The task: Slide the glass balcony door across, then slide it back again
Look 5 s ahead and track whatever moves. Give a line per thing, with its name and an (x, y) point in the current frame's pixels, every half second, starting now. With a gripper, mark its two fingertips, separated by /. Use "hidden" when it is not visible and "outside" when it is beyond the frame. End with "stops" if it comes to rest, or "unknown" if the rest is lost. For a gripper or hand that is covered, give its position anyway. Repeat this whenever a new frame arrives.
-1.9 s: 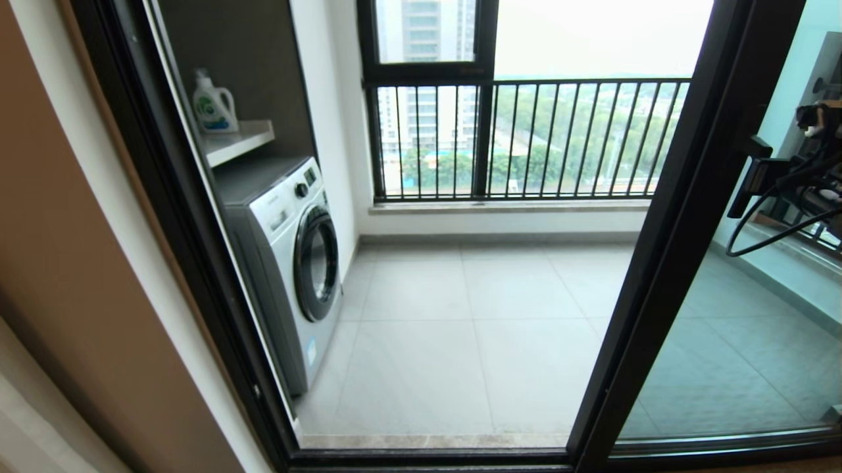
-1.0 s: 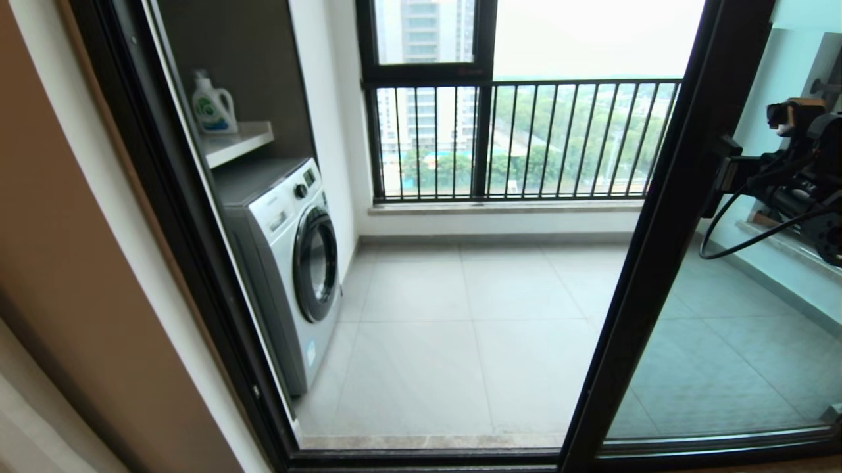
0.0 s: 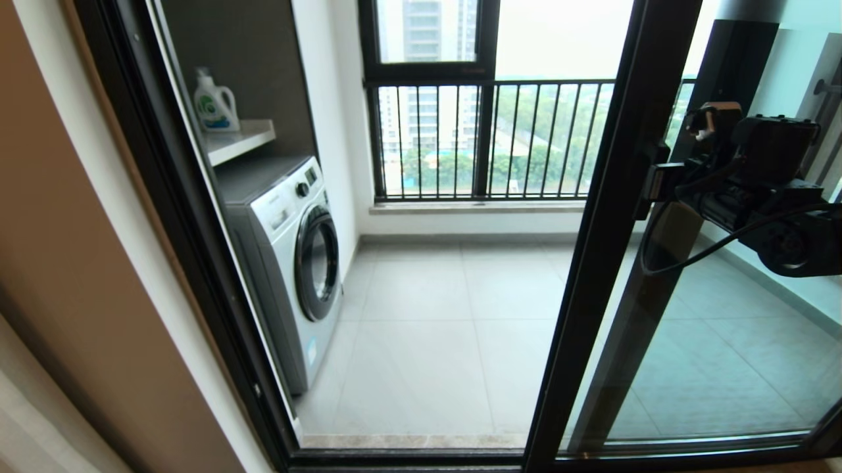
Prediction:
black-framed sliding glass door: (743, 251) (728, 247) (712, 242) (697, 238) (680, 235) (665, 231) (661, 230) stops
right gripper: (646, 173)/(651, 167) (615, 175)/(620, 168) (583, 176)/(588, 170) (545, 179)/(550, 173) (507, 184)/(513, 179) (499, 194)/(506, 189) (595, 211)/(603, 205) (664, 222)/(672, 215) outside outside outside

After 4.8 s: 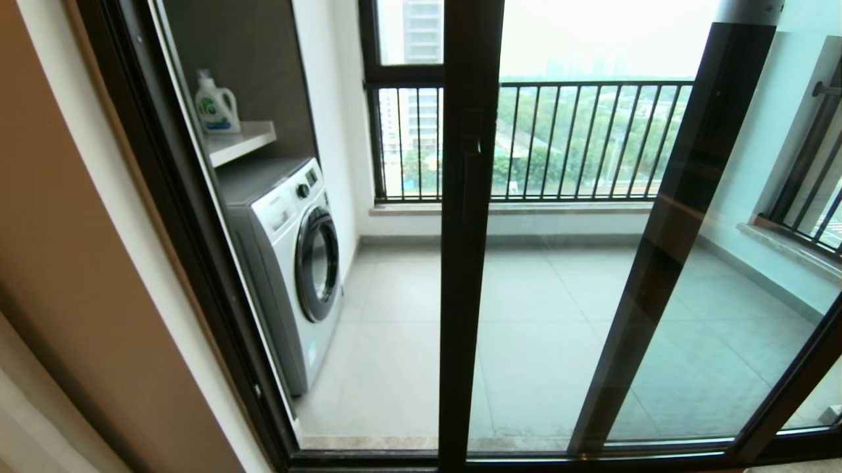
left gripper: outside outside outside outside outside outside (447, 160)/(455, 164) (510, 177)/(518, 180) (517, 180)/(525, 183) (491, 175)/(499, 178) (478, 176)/(485, 179)

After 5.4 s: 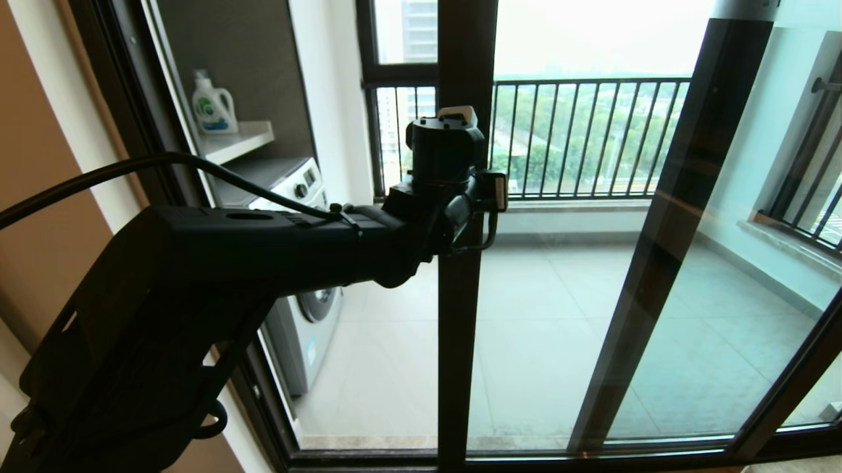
black-framed sliding glass door: (655, 230) (642, 229) (629, 228) (612, 227) (590, 225) (568, 223) (550, 223) (530, 223) (506, 223) (483, 223) (464, 223)
left gripper: (475, 177)/(483, 180) (451, 173)/(459, 176) (427, 169)/(434, 171) (399, 166)/(407, 168) (367, 166)/(375, 168) (326, 163)/(334, 166) (305, 167)/(313, 169) (282, 166)/(290, 168) (252, 162)/(260, 164) (231, 162)/(239, 164) (211, 162)/(219, 164)

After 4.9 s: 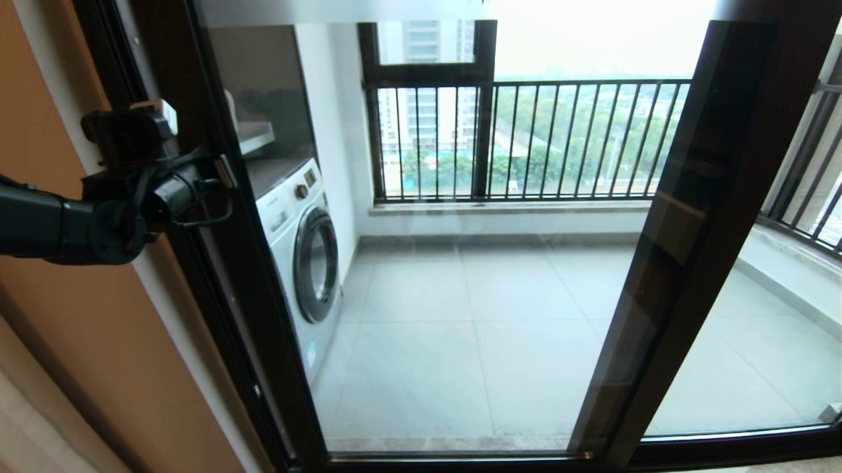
black-framed sliding glass door: (466, 223) (454, 223) (445, 223) stops
left gripper: (213, 162)/(221, 164) (197, 162)/(205, 164) (183, 162)/(191, 164) (182, 162)/(190, 165) (174, 173)/(182, 176) (161, 177)/(168, 180) (149, 180)/(155, 184) (148, 187)/(153, 191) (157, 194)/(164, 198) (166, 190)/(173, 194) (192, 180)/(198, 184)

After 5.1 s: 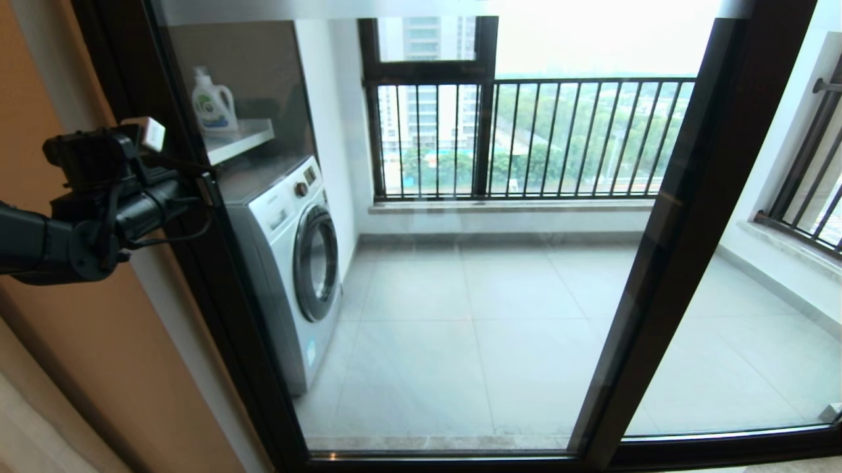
left gripper: (199, 177)/(205, 181) (194, 166)/(201, 169) (199, 198)/(207, 202) (162, 202)/(169, 206) outside outside outside outside outside outside outside

